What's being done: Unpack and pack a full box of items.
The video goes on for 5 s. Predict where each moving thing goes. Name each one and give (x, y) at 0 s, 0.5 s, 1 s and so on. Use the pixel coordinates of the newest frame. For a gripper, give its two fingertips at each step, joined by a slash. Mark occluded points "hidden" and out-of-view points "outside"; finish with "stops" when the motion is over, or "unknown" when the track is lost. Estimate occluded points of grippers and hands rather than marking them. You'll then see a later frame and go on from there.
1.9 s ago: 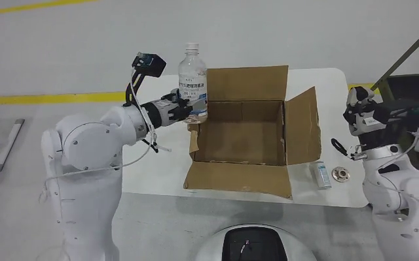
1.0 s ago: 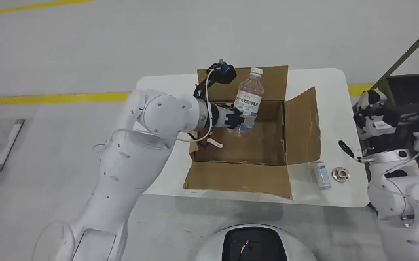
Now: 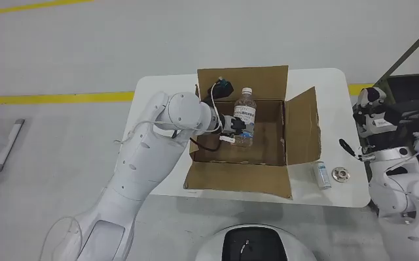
clear bottle with blue and white label: (244, 119) (234, 129) (227, 134) (221, 136) (219, 139) (220, 141) stops
robot's left gripper: (235, 131)/(253, 130) (227, 143)/(243, 139) (219, 146)/(235, 142) (212, 147)/(229, 144) (211, 151)/(227, 147) (204, 151)/(234, 144) (201, 134)/(239, 126) (197, 118)/(239, 113) (202, 117)/(243, 114) (184, 99)/(224, 93) (158, 92)/(198, 82)
robot's right gripper: (364, 88)/(365, 88) (363, 88)/(364, 88) (363, 86)/(363, 86) (365, 86)/(365, 86) (367, 88)/(367, 88) (368, 89)/(369, 89) (365, 90)/(366, 90) (345, 116)/(346, 116) (346, 118)/(347, 118) (347, 125)/(347, 125) (341, 140)/(342, 139)

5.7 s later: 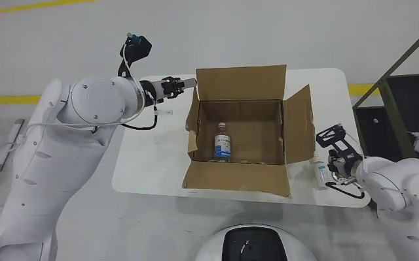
small white spray bottle: (321, 173) (320, 172) (319, 172) (317, 171) (318, 166) (345, 123) (338, 101) (306, 107) (270, 108) (250, 123) (246, 129)
robot's right gripper: (330, 158)/(330, 158) (318, 174)/(339, 166) (314, 177)/(334, 170) (310, 176)/(329, 170) (312, 175)/(322, 172) (332, 123)/(340, 124) (347, 91)/(348, 92) (298, 112)/(301, 112) (267, 110)/(272, 110) (239, 130)/(248, 129) (241, 132)/(249, 131)

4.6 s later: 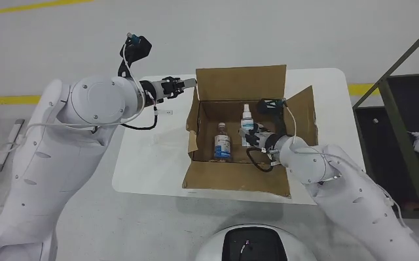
small white spray bottle: (247, 127) (245, 129) (243, 132) (241, 135) (239, 138) (237, 141) (236, 144) stops
robot's right gripper: (241, 131)/(250, 131) (241, 134)/(250, 134) (239, 137)/(249, 136) (237, 138)/(246, 138) (235, 140)/(244, 140) (231, 139)/(245, 139) (228, 139)/(245, 139) (272, 83)/(272, 83) (364, 108)/(364, 108) (364, 125)/(365, 125) (364, 125)/(365, 125)

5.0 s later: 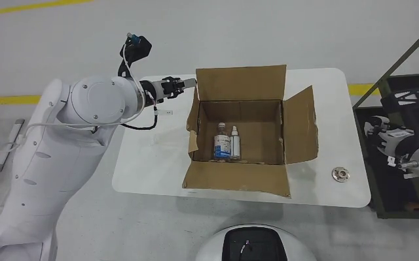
round metal flange: (340, 174) (340, 174) (340, 174) (340, 174) (340, 174) (340, 174) (340, 174) (340, 174) (340, 173) (339, 172) (316, 157)
robot's right gripper: (364, 125)/(365, 125) (352, 123)/(364, 121) (360, 164)/(405, 150) (354, 177)/(382, 167) (335, 183)/(375, 164) (334, 178)/(353, 169) (334, 177)/(352, 170) (334, 177)/(349, 172) (335, 176)/(349, 170) (338, 175)/(344, 173) (361, 111)/(368, 111)

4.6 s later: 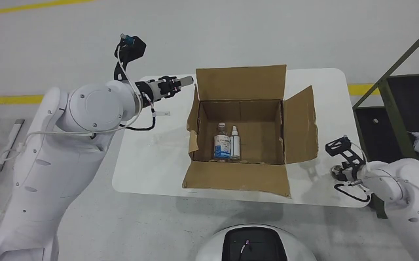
round metal flange: (338, 172) (310, 153) (282, 135) (261, 123) (251, 125) (246, 133) (248, 135) (252, 141) hidden (252, 142) (252, 142)
robot's right gripper: (337, 173)/(344, 170) (371, 93)/(377, 94) (296, 99)/(300, 97) (264, 123)/(269, 120) (246, 123)/(252, 120) (245, 132)/(251, 130) (248, 134)/(255, 131) (251, 140)/(257, 138) (246, 140)/(257, 136) (236, 122)/(254, 117) (279, 85)/(279, 85)

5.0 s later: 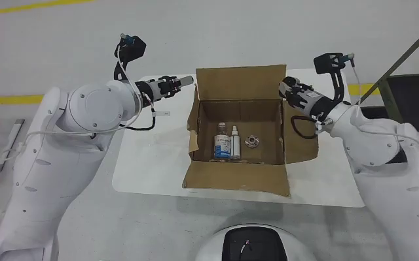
brown cardboard box: (240, 131) (240, 131) (240, 131) (240, 131) (240, 131) (240, 131) (240, 131) (240, 131) (239, 136) (239, 142) (239, 143)
robot's left gripper: (156, 90)/(194, 80) (156, 90)/(194, 80) (156, 90)/(194, 80) (156, 90)/(194, 80) (155, 96)/(193, 95) (178, 108)/(179, 108) (203, 112)/(204, 113) (223, 128)/(223, 128) (213, 119)/(226, 124) (180, 112)/(215, 120) (177, 113)/(212, 121)
robot's right gripper: (279, 85)/(279, 85) (301, 78)/(302, 78) (343, 104)/(343, 104) (266, 119)/(266, 119) (258, 129)/(259, 129) (277, 103)/(277, 103) (298, 81)/(298, 81) (284, 72)/(284, 72) (278, 74)/(278, 74) (276, 87)/(276, 87) (264, 109)/(264, 109)

